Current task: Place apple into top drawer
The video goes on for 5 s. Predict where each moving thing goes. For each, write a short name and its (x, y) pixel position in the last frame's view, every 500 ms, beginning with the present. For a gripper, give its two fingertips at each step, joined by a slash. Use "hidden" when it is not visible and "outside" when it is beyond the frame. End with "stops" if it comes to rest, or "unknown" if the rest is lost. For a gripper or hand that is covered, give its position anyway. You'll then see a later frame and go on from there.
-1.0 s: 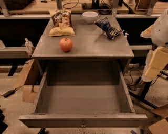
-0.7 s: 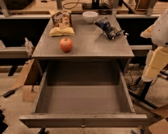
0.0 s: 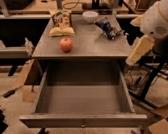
red apple: (66, 44) (66, 44) (66, 44) (66, 44) (66, 44) (66, 44) (66, 44) (66, 44) (66, 44) (64, 45) (62, 46)
white gripper with yellow fingers: (129, 62)/(131, 23) (116, 56)/(125, 24) (105, 51)/(122, 24) (99, 46)/(119, 20) (94, 49)/(112, 24) (78, 54)/(94, 31) (69, 54)/(83, 32) (62, 53)/(76, 34) (58, 51)/(69, 37) (57, 49)/(65, 38) (56, 48)/(63, 39)

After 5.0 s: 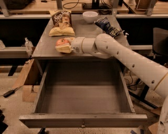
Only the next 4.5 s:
red apple: (62, 46) (65, 46) (73, 52) (75, 67) (72, 75) (67, 82) (62, 88) (61, 91) stops
white gripper with yellow fingers: (56, 48)/(63, 39) (58, 49)/(66, 40) (66, 55)/(74, 44) (68, 71)/(75, 59) (65, 80)/(72, 68) (61, 87)/(66, 75) (57, 94)/(61, 81) (56, 97)/(59, 84) (56, 97)/(59, 84) (55, 96)/(59, 83)

